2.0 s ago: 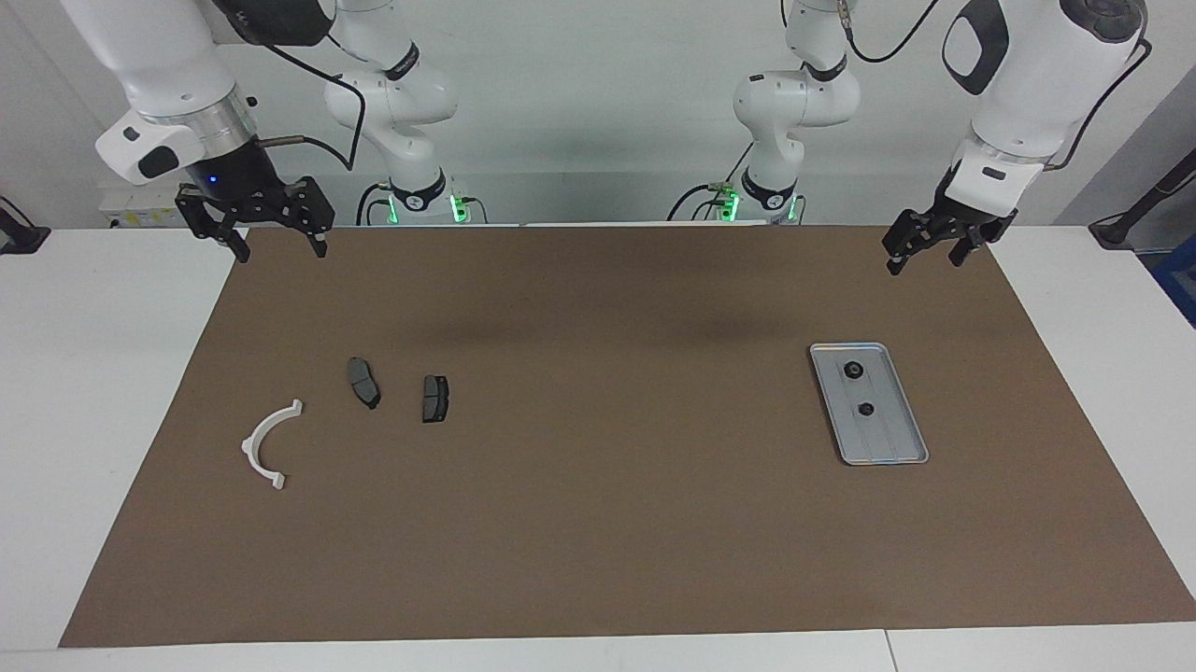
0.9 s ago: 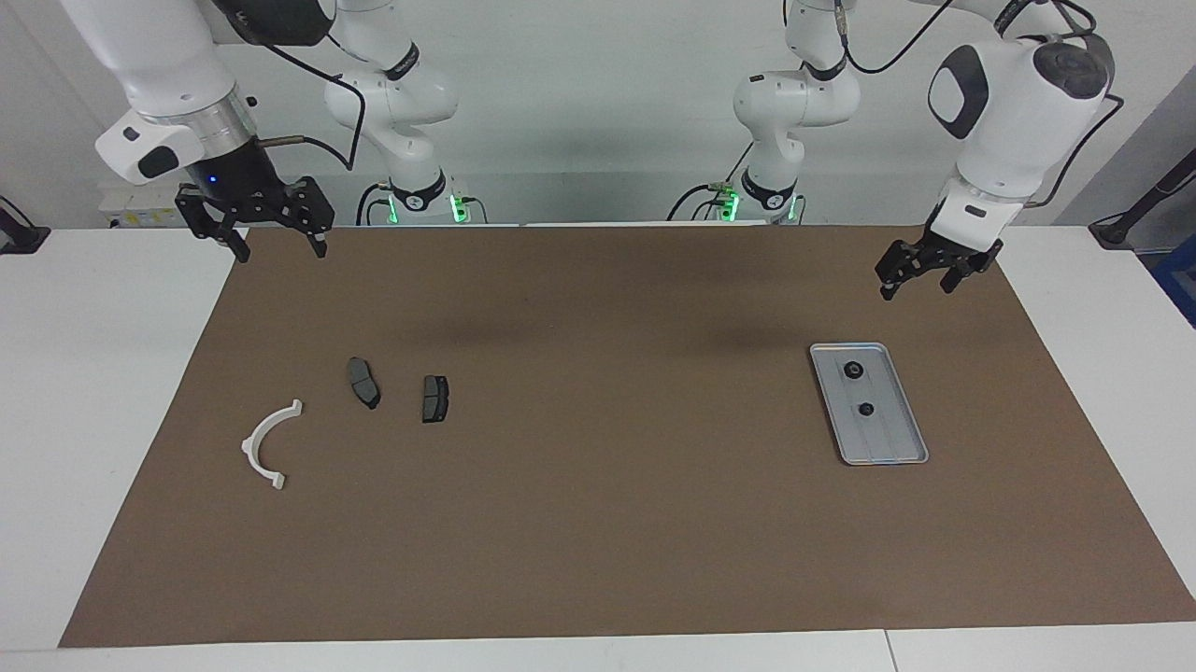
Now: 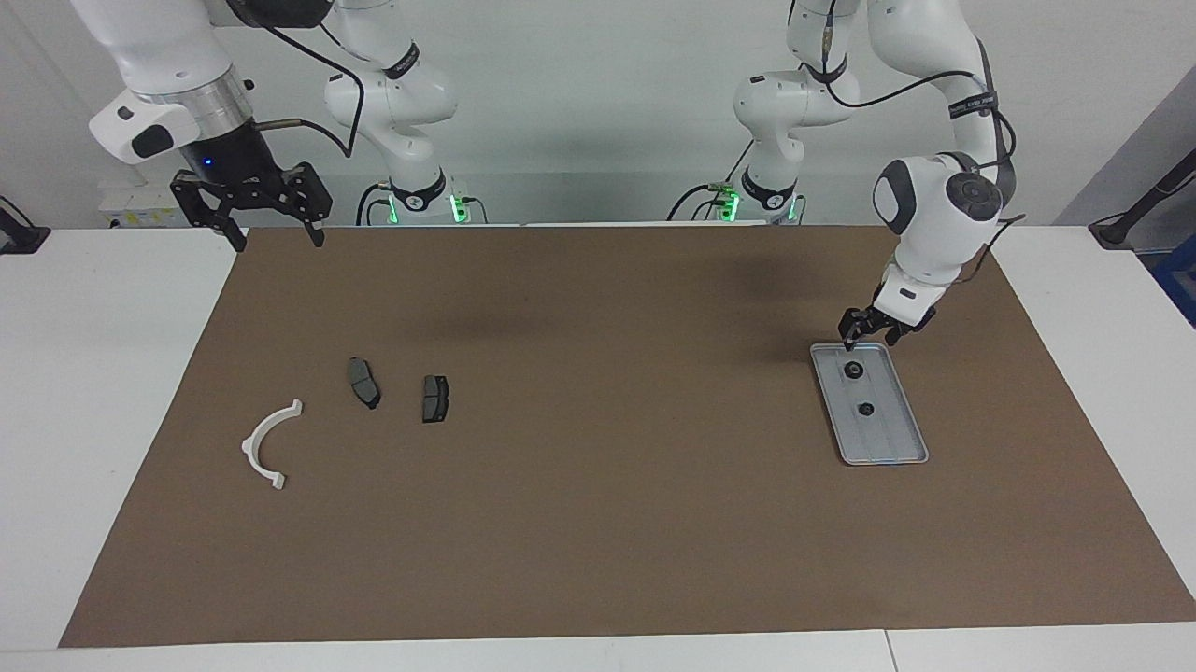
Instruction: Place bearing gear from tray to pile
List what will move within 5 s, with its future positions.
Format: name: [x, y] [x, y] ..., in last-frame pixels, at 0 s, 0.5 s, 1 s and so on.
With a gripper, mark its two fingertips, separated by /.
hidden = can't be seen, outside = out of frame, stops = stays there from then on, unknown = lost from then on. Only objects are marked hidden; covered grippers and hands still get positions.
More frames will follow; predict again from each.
larger black bearing gear: [852, 370] [852, 370] [852, 370] [852, 370] [851, 368] [770, 367] [675, 381] [652, 396] stops
robot's left gripper: [851, 346]/[890, 340] [845, 372]/[877, 365] [844, 372]/[876, 366] [843, 375]/[872, 369] [847, 374]/[863, 371] [784, 378]/[800, 371] [659, 378]/[674, 369] [654, 408]/[668, 398] [654, 407]/[668, 398] [651, 409]/[671, 396] [719, 404]/[761, 381]
robot's right gripper: [244, 247]/[316, 242] [242, 247]/[315, 242] [244, 247]/[317, 242] [247, 247]/[319, 242] [259, 247]/[332, 240] [259, 247]/[332, 240] [258, 247]/[331, 240] [257, 245]/[329, 239] [260, 242]/[332, 236] [260, 239]/[332, 233] [313, 232]/[380, 236]

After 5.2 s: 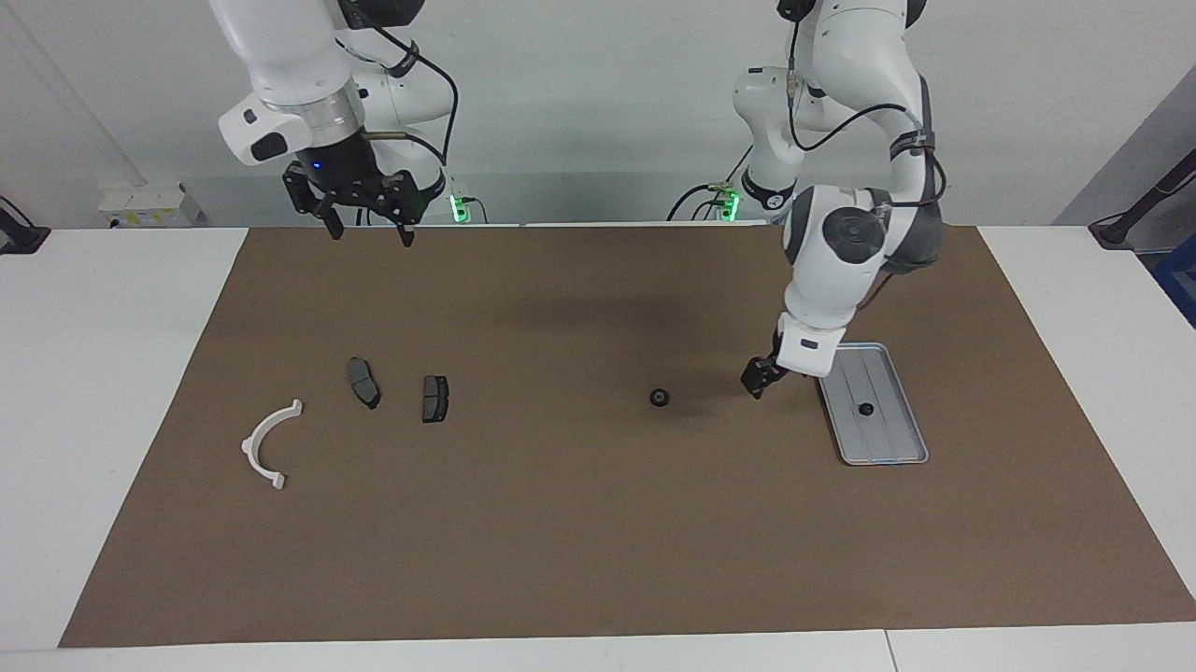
robot's left gripper: [767, 395]/[812, 375] [857, 400]/[900, 388] [866, 417]/[899, 409] [858, 416]/[891, 409] [857, 415]/[886, 408] [859, 415]/[883, 409] [859, 415]/[882, 409] [860, 414]/[879, 410] [860, 412]/[872, 410] [868, 408]/[879, 405] [871, 408]/[882, 404]
robot's right gripper: [349, 238]/[414, 245] [467, 285]/[522, 303] [551, 333]/[600, 353] [602, 373]/[648, 396] [621, 381]/[668, 405] [643, 373]/[690, 394] [641, 385]/[685, 406] [641, 388]/[681, 407] [641, 390]/[678, 408] [651, 395]/[676, 406] [654, 398]/[671, 406]

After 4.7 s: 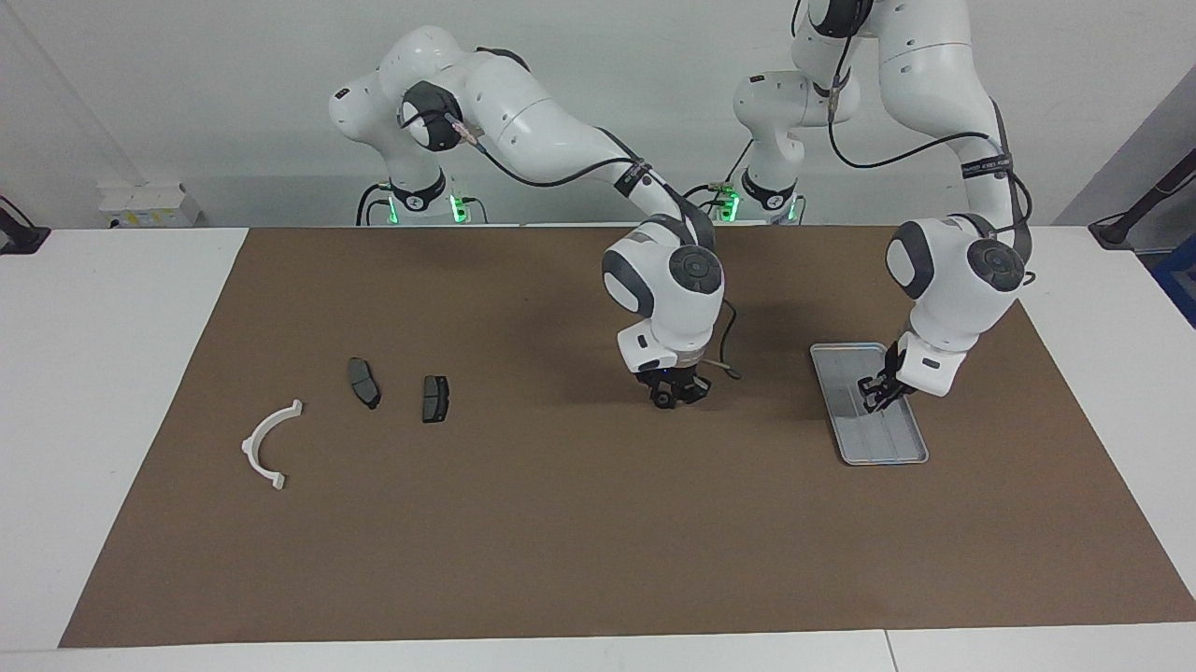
larger black bearing gear: [663, 399] [645, 408] [559, 403] [429, 428] [368, 460] [370, 475] [379, 485] stops
smaller black bearing gear: [873, 407] [864, 400] [773, 389] [678, 395] [642, 402] stops
robot's left gripper: [872, 409]/[883, 405] [865, 403]/[876, 399] [777, 394]/[787, 389] [645, 394]/[655, 388] [643, 408]/[653, 402] [641, 410]/[656, 401] [709, 408]/[747, 379] [874, 312]/[919, 289] [900, 283]/[948, 263] [903, 293]/[950, 275] [906, 296]/[955, 281]
robot's right gripper: [655, 397]/[672, 405] [638, 404]/[656, 412] [552, 398]/[573, 404] [399, 425]/[423, 423] [349, 472]/[371, 467] [362, 482]/[383, 477] [370, 490]/[390, 486] [376, 463]/[415, 458] [494, 368]/[550, 381] [586, 333]/[636, 353] [622, 365]/[669, 386]

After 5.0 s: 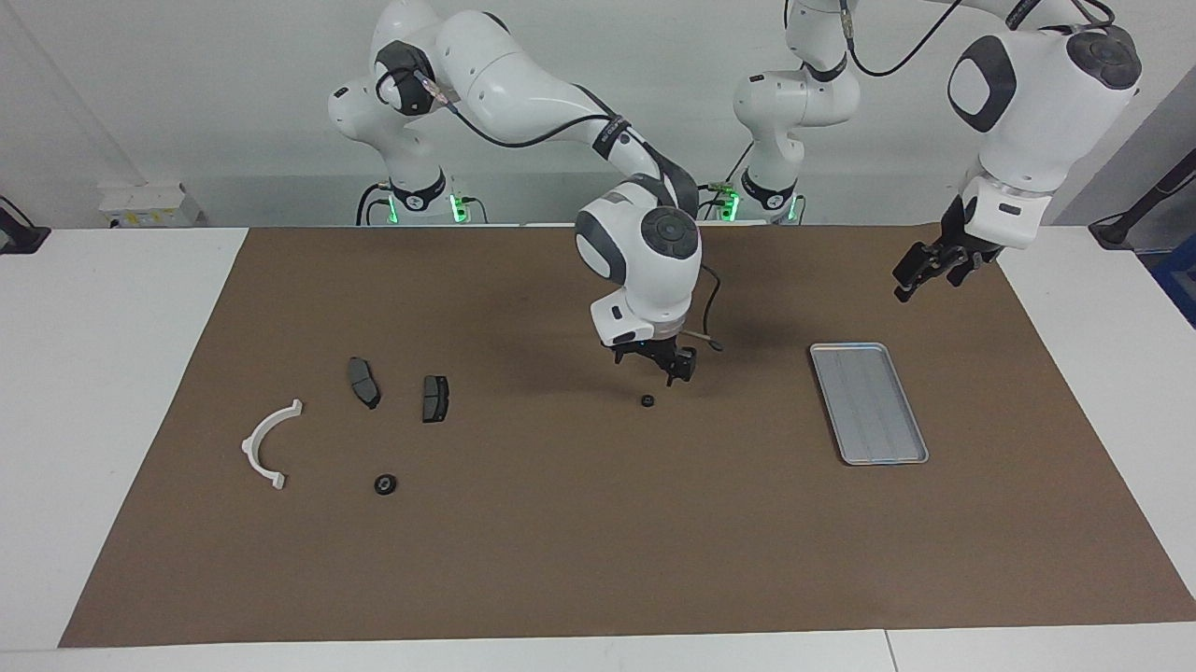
smaller black bearing gear: [647, 399] [647, 399] [647, 399] [647, 399] [647, 399] [647, 399] [648, 400] [623, 405] [500, 424] [383, 448] [314, 482]
robot's right gripper: [623, 366]/[670, 386] [624, 380]/[671, 400] [625, 393]/[671, 412] [626, 399]/[669, 416] [628, 402]/[666, 417] [626, 398]/[662, 414] [637, 398]/[659, 408] [642, 399]/[653, 403] [530, 422]/[545, 425] [360, 446]/[377, 443] [304, 487]/[320, 483]

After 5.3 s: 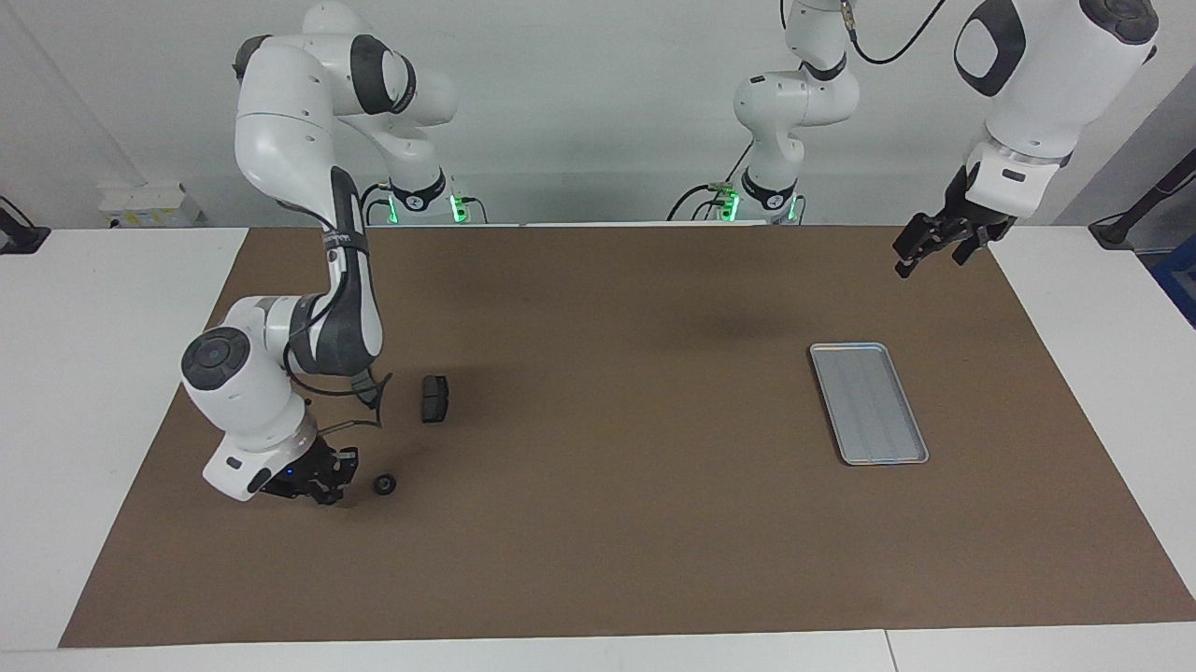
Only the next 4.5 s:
robot's right gripper: [321, 498]/[336, 494] [329, 503]/[344, 500] [321, 495]/[356, 486] [278, 373]/[347, 360] [257, 274]/[331, 261] [258, 242]/[330, 229] [250, 254]/[320, 243] [251, 241]/[321, 234] stops

